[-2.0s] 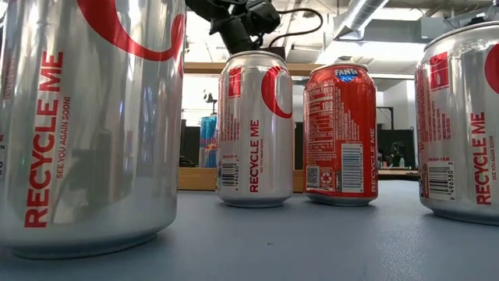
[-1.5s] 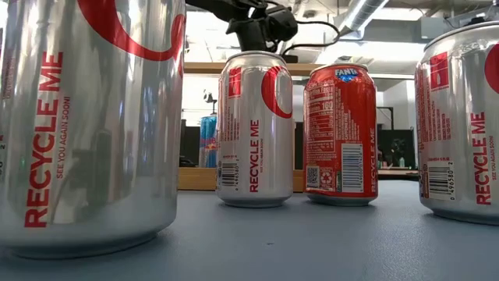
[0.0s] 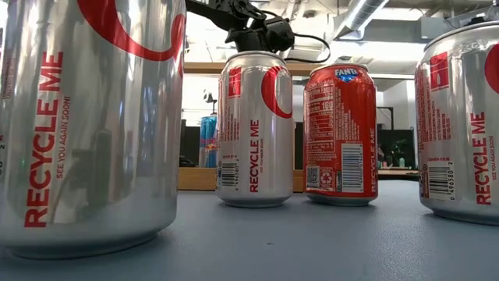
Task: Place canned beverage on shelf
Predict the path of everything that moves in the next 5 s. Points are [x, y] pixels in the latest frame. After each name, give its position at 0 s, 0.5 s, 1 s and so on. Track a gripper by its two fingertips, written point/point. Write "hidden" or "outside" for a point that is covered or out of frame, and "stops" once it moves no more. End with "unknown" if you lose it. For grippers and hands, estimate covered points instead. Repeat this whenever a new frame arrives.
robot's left gripper: [267, 122]/[277, 122] [266, 126]/[276, 125] [265, 131]/[275, 131] [268, 128]/[282, 127] [265, 121]/[280, 120] [253, 76]/[263, 67] outside outside outside outside outside
robot's right gripper: outside outside outside outside outside outside outside outside outside outside/[479, 55] outside/[464, 71]

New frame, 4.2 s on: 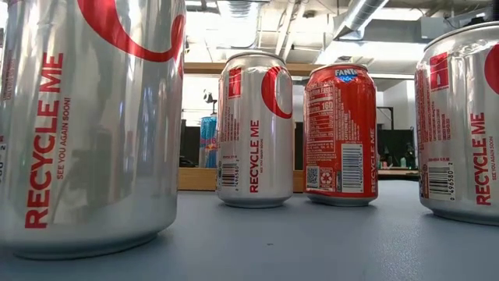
robot's left gripper: outside outside outside outside outside [102, 43]/outside [131, 28]/outside [120, 30]/outside [126, 53]/[106, 7] [120, 70]/[111, 33] [119, 52]/[101, 2]
robot's right gripper: outside outside/[467, 58] outside/[483, 91] outside/[458, 78] [465, 16]/[435, 47] [438, 29]/[418, 52] [450, 23]/[424, 48] [458, 24]/[428, 50] [464, 59]/[435, 76] [464, 58]/[435, 75] [465, 55]/[435, 74]

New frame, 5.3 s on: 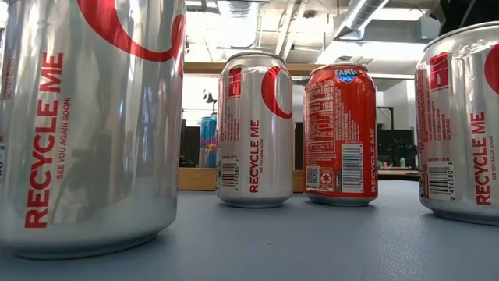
robot's left gripper: [107, 72]/[82, 29] [100, 69]/[75, 34] [108, 52]/[90, 10] [103, 60]/[83, 20] [90, 69]/[56, 38] [101, 19]/outside [104, 12]/outside [114, 23]/outside [121, 30]/outside [128, 47]/outside [133, 53]/[90, 0]
robot's right gripper: [470, 55]/[438, 75] [470, 55]/[438, 75] [469, 54]/[438, 75] [470, 54]/[438, 75] [468, 56]/[437, 75] [474, 54]/[441, 76] [474, 55]/[441, 76] [458, 59]/[432, 79] stops

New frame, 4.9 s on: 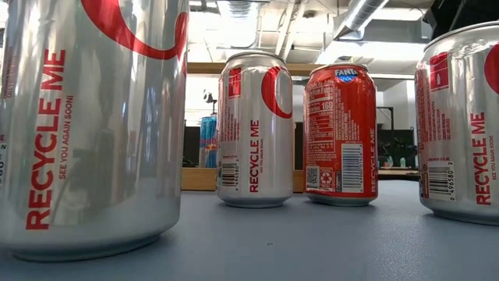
red Fanta can: hidden hidden hidden hidden hidden hidden hidden [196, 55] [211, 96] [217, 123] [210, 131]
robot's left gripper: [132, 51]/outside [128, 70]/[84, 24] [123, 89]/[82, 44] [107, 105]/[77, 68] [104, 51]/[71, 8] outside [186, 3]/outside [204, 49]/[196, 36] [221, 90]/[214, 79] [231, 113]/[222, 103] [226, 121]/[214, 115]
robot's right gripper: [458, 60]/[430, 79] [457, 61]/[430, 79] [457, 61]/[430, 79] [457, 61]/[430, 79] [458, 62]/[431, 79] [456, 62]/[429, 79] [456, 62]/[429, 79] [457, 73]/[431, 88] [454, 89]/[434, 101] [454, 88]/[433, 100] [447, 88]/[428, 100]

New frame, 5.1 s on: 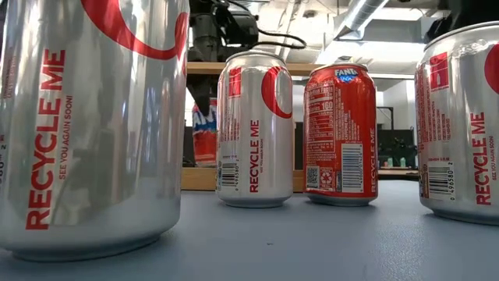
red Fanta can: [209, 133] [206, 139] [203, 144] [203, 144] [205, 144] [210, 145] stops
robot's left gripper: [222, 120]/[209, 115] [219, 131]/[205, 128] [215, 131]/[201, 129] [214, 130]/[200, 130] [216, 123]/[203, 122] [213, 96]/[201, 95] [213, 27]/[203, 12] outside [157, 30]/outside [157, 26]/outside [176, 35]/outside
robot's right gripper: [441, 90]/[425, 101] [431, 92]/[419, 103] [428, 93]/[416, 103] [428, 94]/[415, 103] [428, 93]/[415, 103] [427, 93]/[415, 103] [412, 53]/[393, 71] outside/[463, 64] outside/[492, 67] outside/[472, 73] outside/[476, 79]

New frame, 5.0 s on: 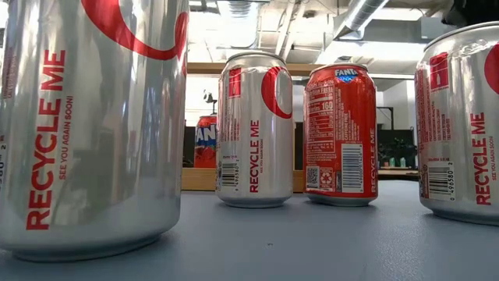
red Fanta can: hidden hidden hidden hidden hidden hidden [243, 3] [180, 55] [181, 133] stops
robot's left gripper: [176, 35]/outside [275, 6]/outside [292, 1]/outside outside outside outside outside outside outside outside [157, 13]/outside
robot's right gripper: outside/[476, 79] outside/[488, 81] outside/[483, 109] outside/[490, 115] outside/[481, 76] outside outside [176, 18]/[176, 32] [195, 99]/[197, 107] [189, 78]/[190, 97] outside

